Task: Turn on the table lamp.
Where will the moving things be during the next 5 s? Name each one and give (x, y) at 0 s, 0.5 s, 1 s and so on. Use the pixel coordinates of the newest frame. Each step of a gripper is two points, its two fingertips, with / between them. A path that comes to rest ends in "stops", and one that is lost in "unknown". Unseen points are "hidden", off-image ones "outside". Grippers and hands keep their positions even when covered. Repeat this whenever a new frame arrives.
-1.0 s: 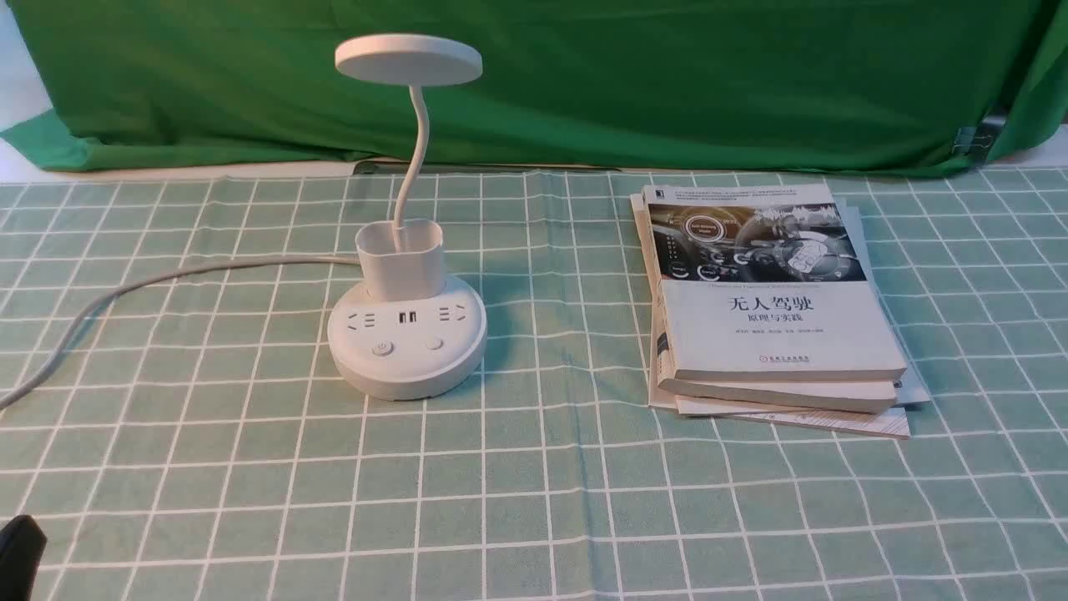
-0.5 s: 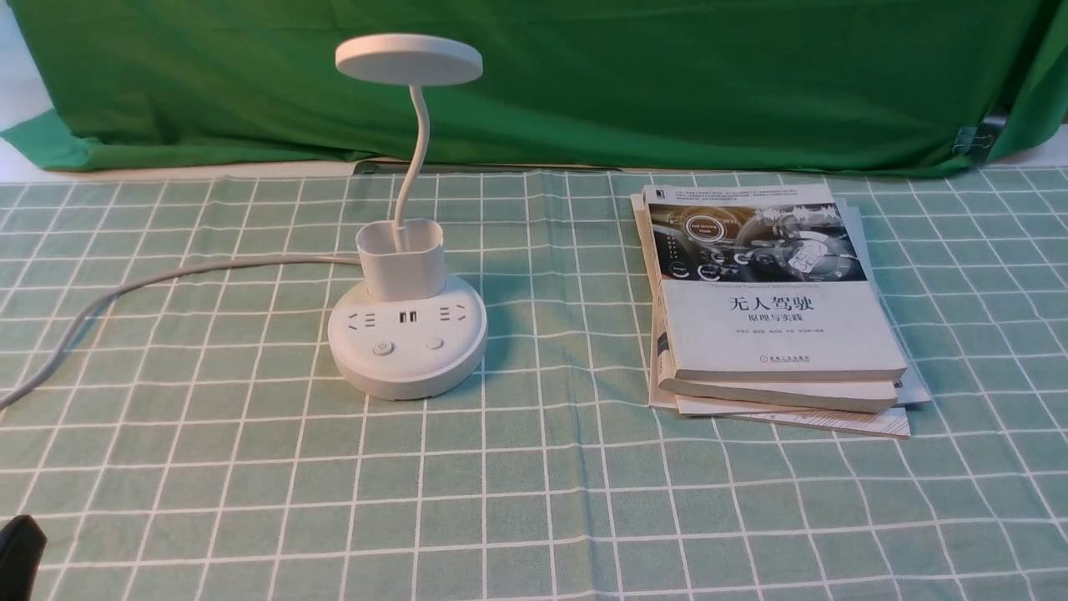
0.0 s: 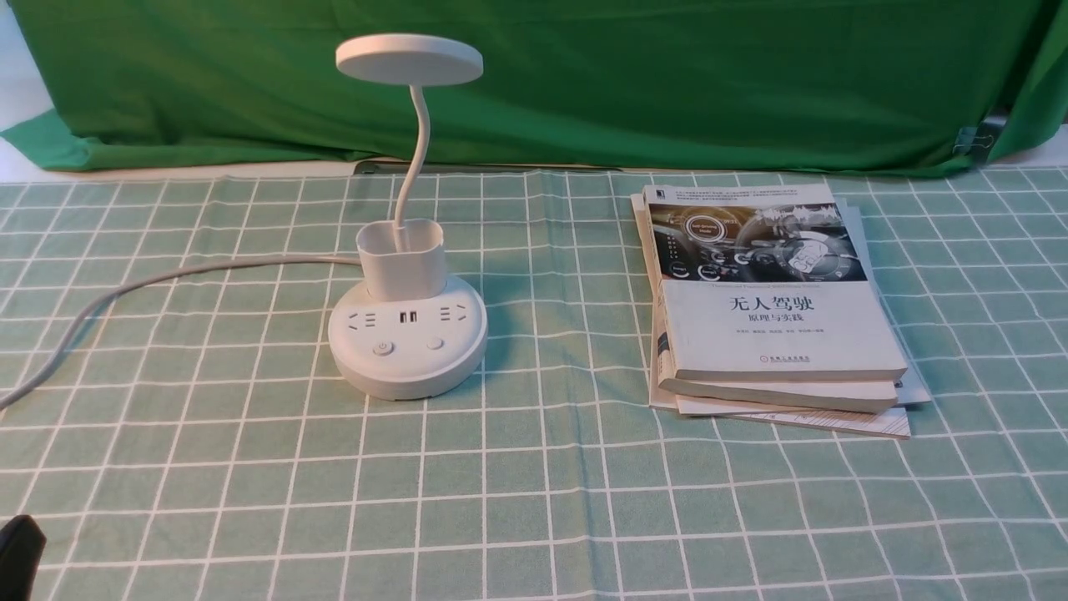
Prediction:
robot's left gripper: outside/(17, 535) outside outside outside (205, 393)/(205, 393) (415, 374)/(415, 374) (431, 327)/(431, 327) (438, 342)/(439, 342) (440, 348)/(440, 348) (385, 387)/(385, 387) (160, 274)/(160, 275)

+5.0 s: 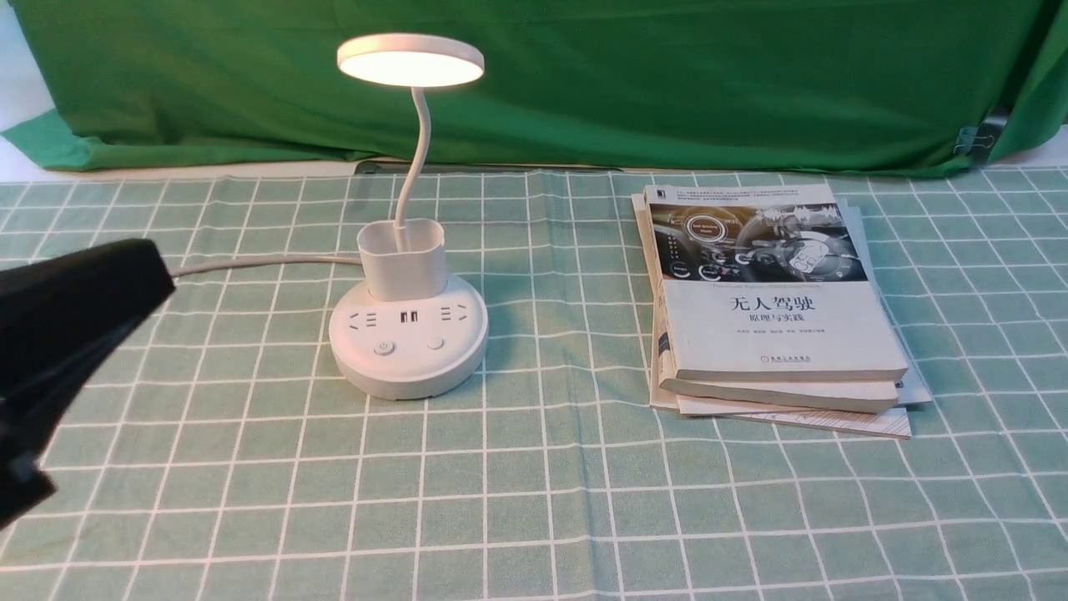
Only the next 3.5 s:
robot's left gripper: (160, 274)/(160, 275) (50, 303)/(51, 304) outside (11, 545)/(13, 545) stops

